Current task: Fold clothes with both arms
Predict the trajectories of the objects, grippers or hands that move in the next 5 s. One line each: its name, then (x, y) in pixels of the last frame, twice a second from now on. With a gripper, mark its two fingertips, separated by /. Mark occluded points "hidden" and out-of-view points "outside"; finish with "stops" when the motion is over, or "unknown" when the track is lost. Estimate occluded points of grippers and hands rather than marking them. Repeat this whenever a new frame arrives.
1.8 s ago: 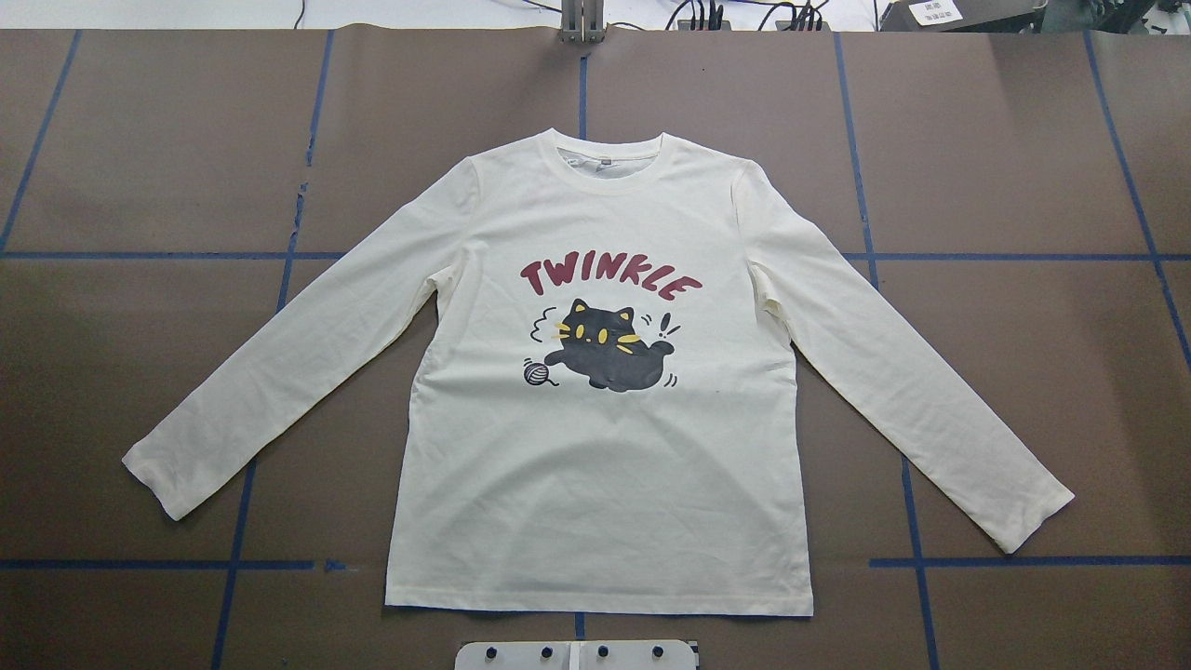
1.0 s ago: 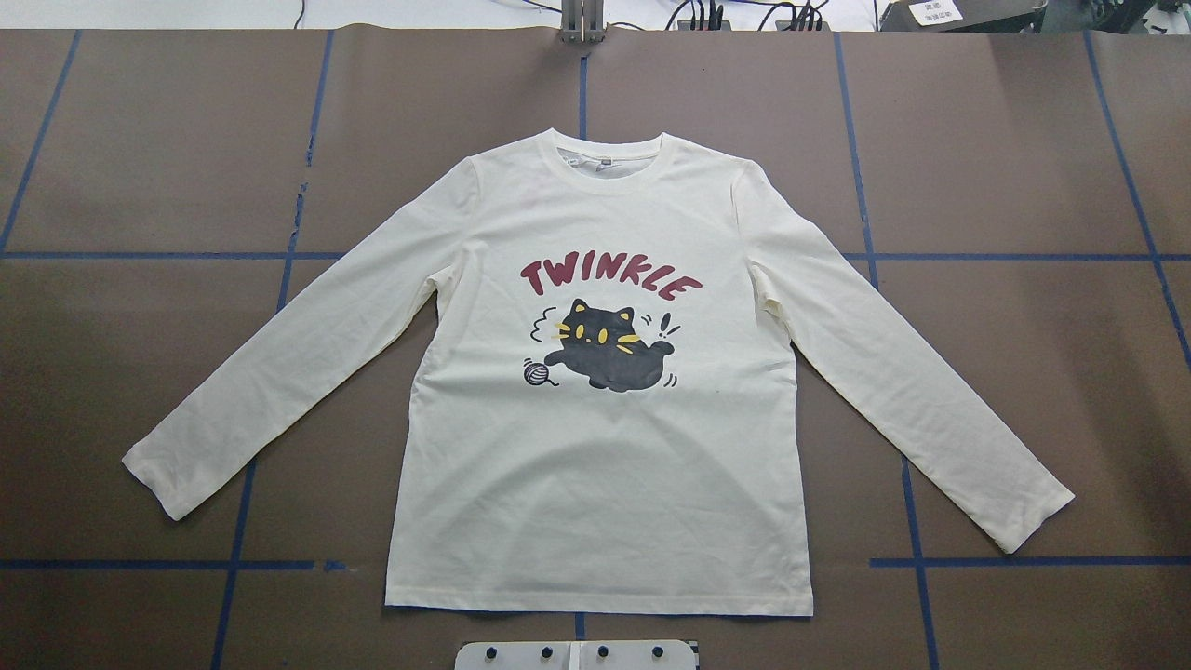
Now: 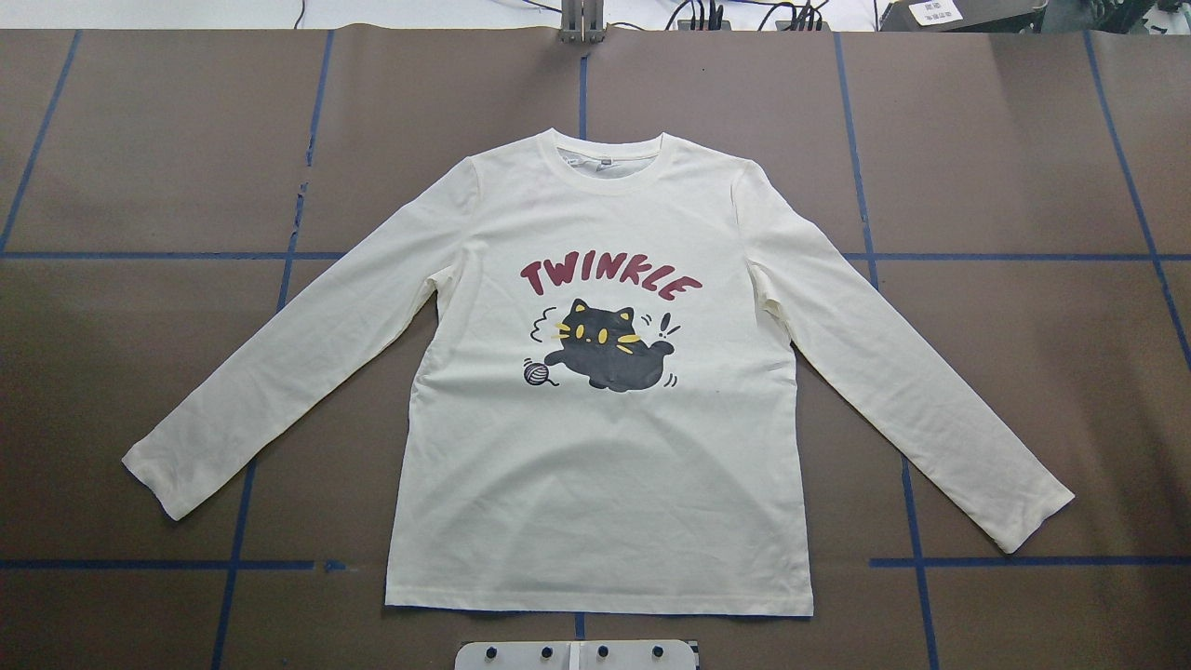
white long-sleeve cat-print shirt: (597, 385) (597, 385) (597, 385) (597, 385) (597, 385) (597, 385) (597, 385) (595, 383) (587, 378) (573, 372) (561, 374)
robot's right gripper: outside (1133, 345)/(1189, 344) (1077, 425)/(1129, 429) (1027, 471)/(1075, 475) (1037, 484)/(1084, 487) (1044, 486)/(1069, 488) (1045, 486)/(1046, 486) (1032, 443)/(1033, 444) (973, 320)/(974, 321) (835, 180)/(836, 181) (655, 74)/(656, 74)

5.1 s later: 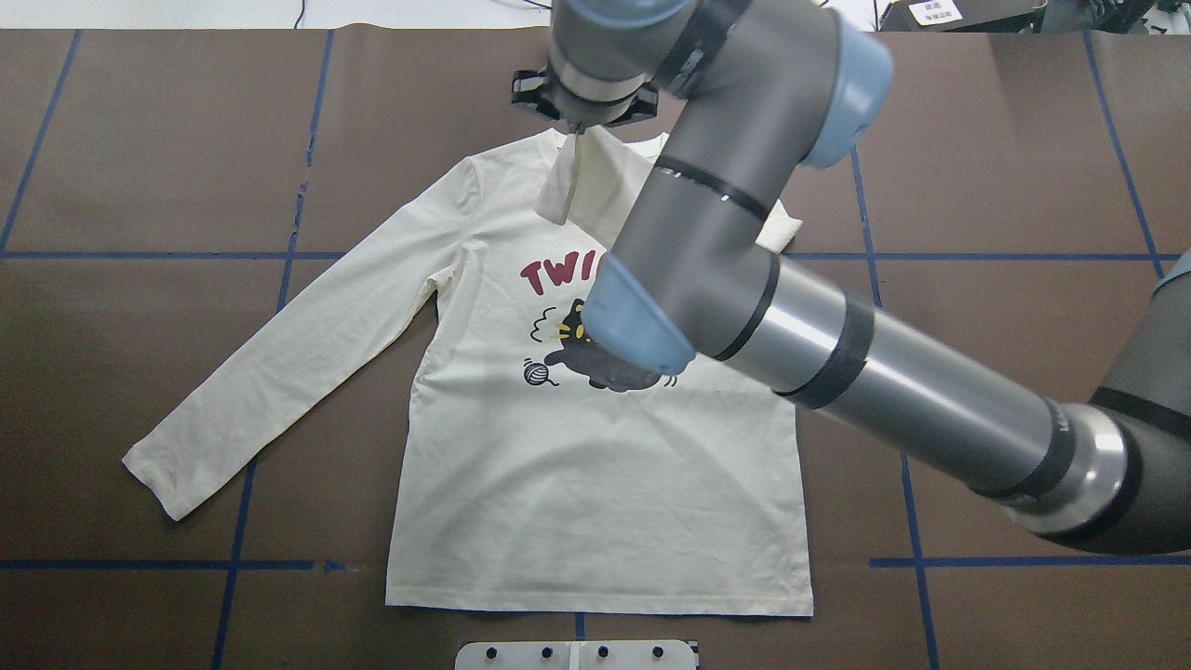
robot's left gripper: outside outside outside outside outside outside (41, 338)/(97, 373) (119, 443)/(176, 476) (145, 490)/(200, 521) (153, 496)/(191, 516) (170, 501)/(179, 506)
robot's right gripper: (603, 101)/(604, 102) (463, 199)/(464, 199) (436, 196)/(439, 197) (420, 155)/(466, 166) (474, 113)/(549, 126) (693, 119)/(768, 116) (944, 189)/(1015, 171) (1108, 257)/(1179, 234) (1127, 267)/outside stops

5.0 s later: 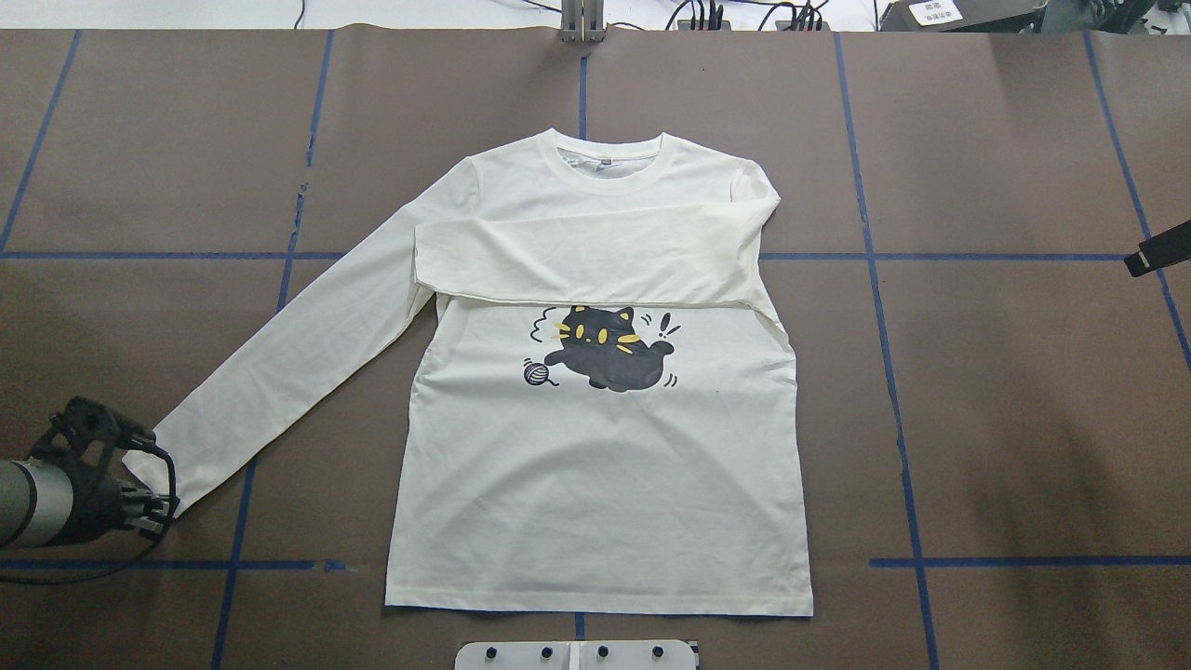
white long-sleeve cat-print shirt: (556, 383) (556, 383) (563, 380) (575, 378) (584, 377) (593, 376) stops
robot's left gripper: (170, 501)/(179, 506) (173, 484)/(173, 484) (192, 395)/(192, 396) (292, 279)/(292, 279) (433, 188)/(433, 188) (591, 144)/(591, 144) (686, 245)/(686, 245) (733, 258)/(734, 259) (766, 257)/(776, 259) (728, 214)/(802, 221) (555, 143)/(623, 161)
robot's right gripper: (1132, 268)/outside (1132, 268)/outside (1132, 268)/outside (1132, 268)/outside (1133, 268)/outside (1138, 267)/outside (1142, 268)/outside (1143, 266)/outside (1143, 265)/outside (1131, 251)/outside (1014, 190)/(1087, 173)

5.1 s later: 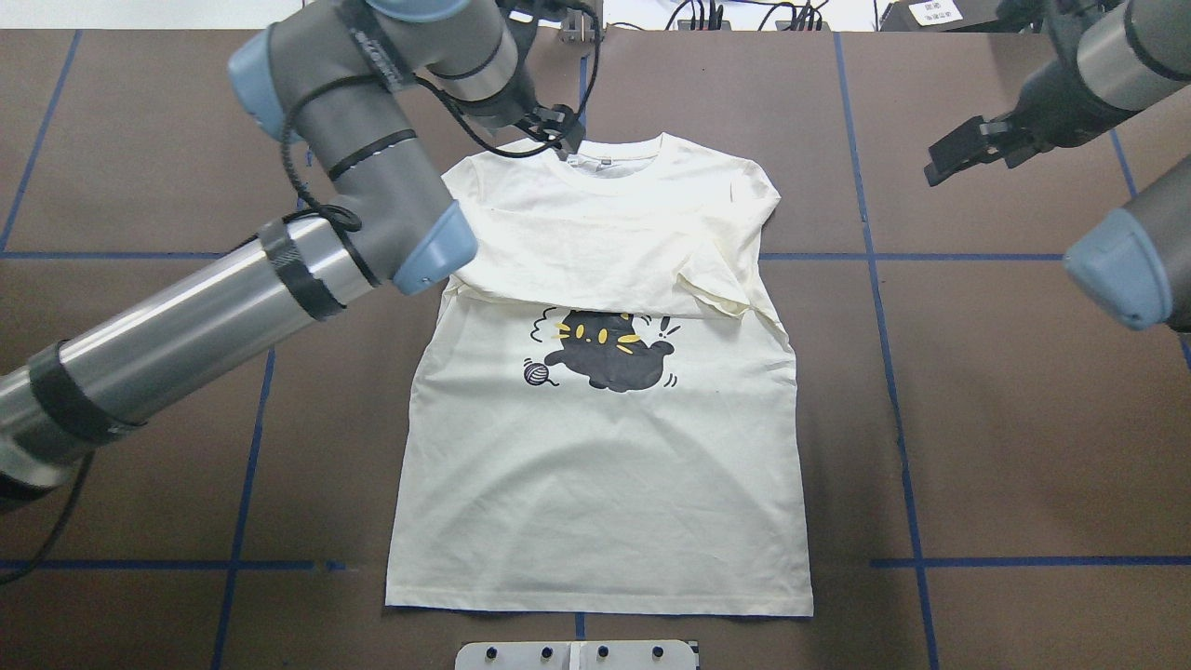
robot's left gripper: (499, 130)/(564, 152) (325, 90)/(383, 128) (255, 83)/(309, 124) (251, 88)/(305, 128) (251, 91)/(306, 130) (255, 90)/(312, 126) (262, 89)/(321, 123) (263, 89)/(323, 122) (269, 105)/(332, 132) (296, 213)/(364, 228) (343, 356)/(413, 359)
robot's right gripper: (966, 182)/(1038, 166) (776, 194)/(850, 184) (655, 216)/(718, 216) (645, 246)/(692, 246) (659, 259)/(699, 255) (690, 255)/(692, 255) (735, 224)/(735, 224) (768, 215)/(768, 215) (743, 221)/(766, 213) (716, 253)/(785, 248) (742, 378)/(815, 393)

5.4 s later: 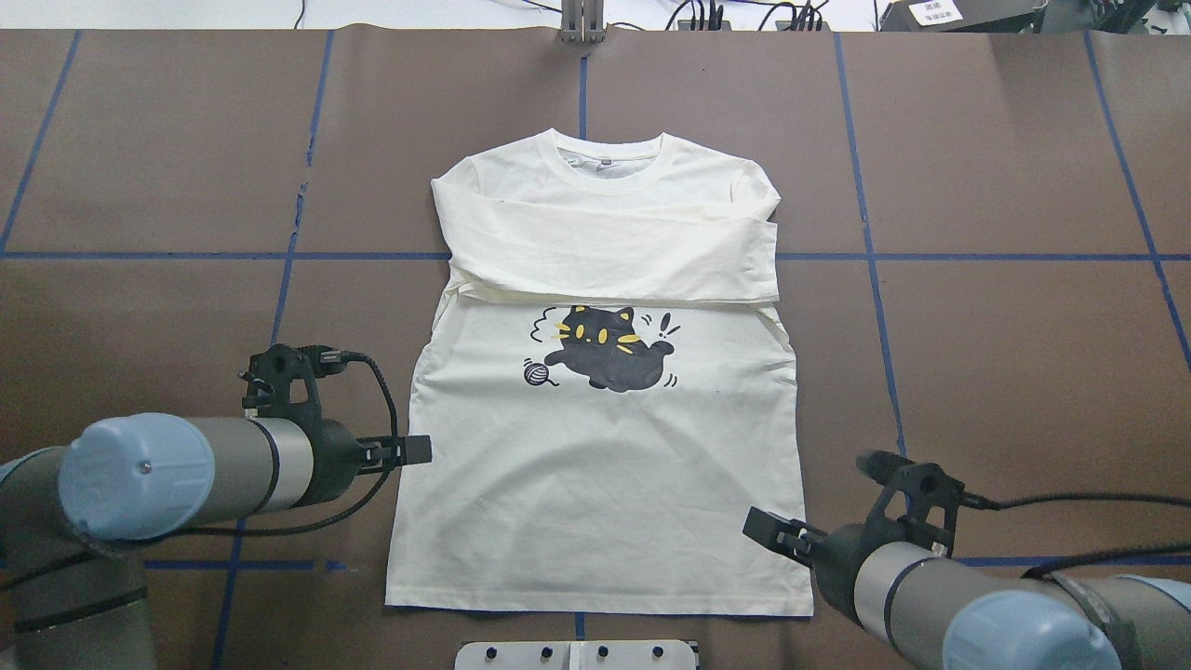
robot's left gripper: (367, 455)/(427, 449) (384, 553)/(425, 546) (387, 595)/(423, 589) (403, 592)/(409, 591) (400, 588)/(401, 588) (393, 590)/(394, 590) stops
robot's right gripper: (755, 492)/(826, 518) (757, 563)/(822, 589) (761, 566)/(827, 592) (762, 565)/(828, 591) (768, 565)/(830, 588) (775, 572)/(826, 593) (782, 576)/(827, 595) (786, 584)/(829, 602) (787, 588)/(825, 604) (795, 595)/(812, 602) (801, 592)/(803, 593)

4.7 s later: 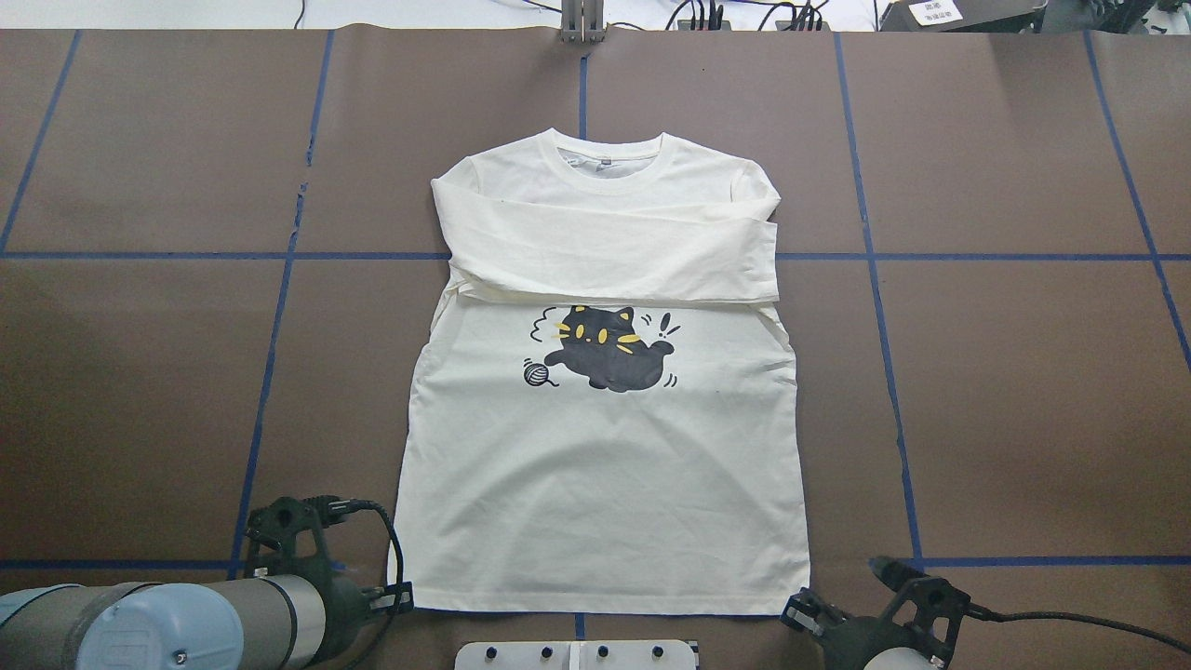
white long-sleeve cat-print shirt: (603, 380) (602, 397) (598, 415) (594, 422) (589, 366) (584, 316) stops
robot's left gripper: (393, 595)/(394, 595) (392, 610)/(393, 610) (347, 649)/(348, 649) (334, 569)/(335, 569) (352, 359)/(353, 359) (355, 231)/(356, 231) (386, 211)/(387, 211) (393, 223)/(393, 223) (392, 230)/(415, 232) (345, 271)/(410, 280) (361, 367)/(421, 372)
robot's right gripper: (802, 597)/(804, 598) (809, 588)/(811, 588) (851, 596)/(853, 596) (867, 532)/(869, 532) (831, 347)/(832, 348) (819, 237)/(820, 238) (776, 214)/(777, 215) (762, 234)/(763, 234) (754, 244)/(764, 248) (751, 208)/(815, 216) (754, 202)/(823, 209)

